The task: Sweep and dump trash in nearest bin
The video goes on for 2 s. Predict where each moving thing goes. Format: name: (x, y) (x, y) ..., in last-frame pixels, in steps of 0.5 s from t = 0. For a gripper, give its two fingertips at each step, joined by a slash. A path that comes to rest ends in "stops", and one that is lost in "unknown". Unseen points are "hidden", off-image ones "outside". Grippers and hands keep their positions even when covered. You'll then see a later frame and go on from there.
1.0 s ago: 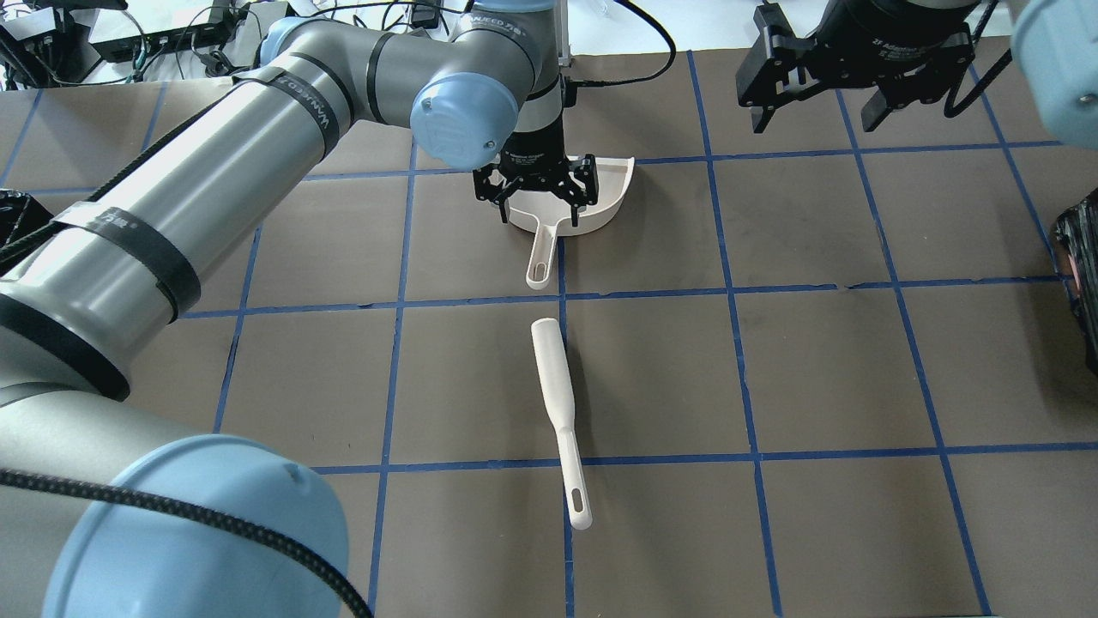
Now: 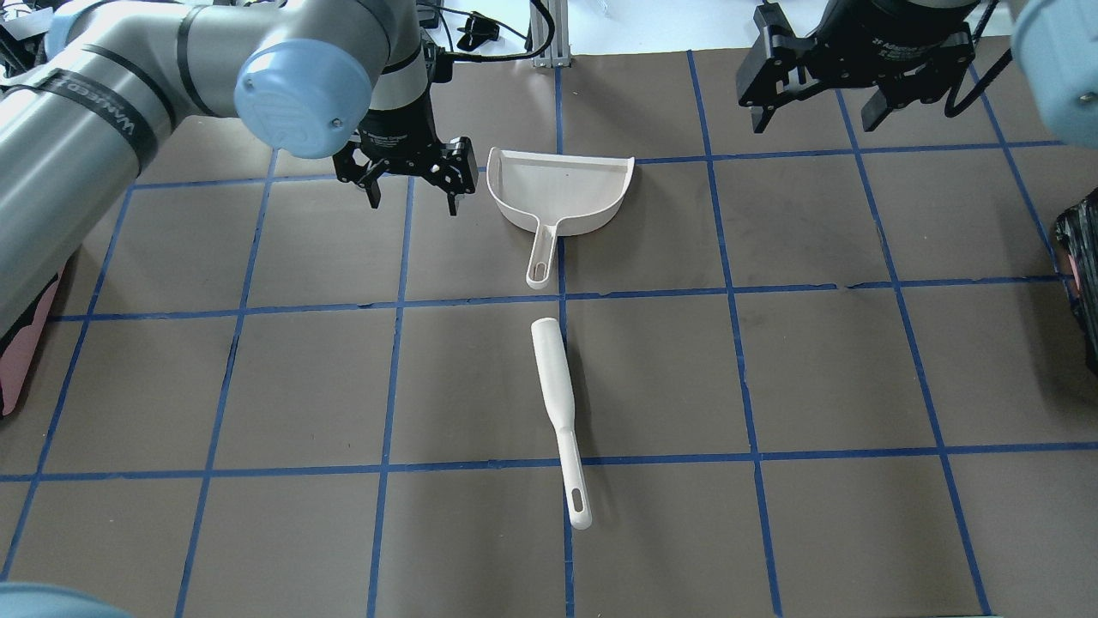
robot's left gripper: (381, 205)/(453, 212) (301, 206)/(384, 218) (252, 193)/(342, 211) (196, 178)/(282, 186) (187, 181)/(275, 188)

